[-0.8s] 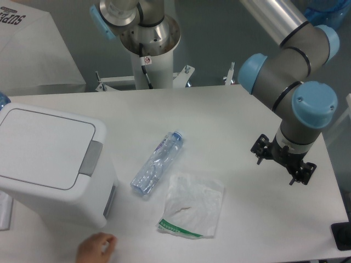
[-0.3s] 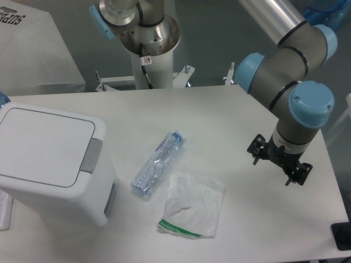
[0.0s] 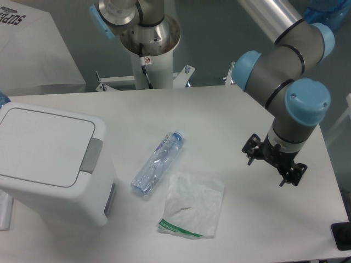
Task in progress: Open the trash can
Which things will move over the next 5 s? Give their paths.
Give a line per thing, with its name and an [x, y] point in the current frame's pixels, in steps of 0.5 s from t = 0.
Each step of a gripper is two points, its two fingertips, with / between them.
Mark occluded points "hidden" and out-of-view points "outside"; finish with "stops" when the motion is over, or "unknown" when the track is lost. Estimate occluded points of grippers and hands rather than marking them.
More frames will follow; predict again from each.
white trash can lid: [44, 147] [44, 147] [44, 147] [44, 147] [44, 147] [44, 147] [44, 147] [23, 127] [6, 116] [5, 122] [5, 124]
gripper: [282, 182]/[253, 163] [260, 180]/[229, 163] [221, 186]/[186, 173] [185, 183]/[147, 168] [137, 177]/[97, 158] [134, 178]/[95, 160] [134, 176]/[96, 158] [134, 176]/[96, 159] [134, 177]/[97, 159] [137, 176]/[99, 159] [182, 180]/[142, 166]

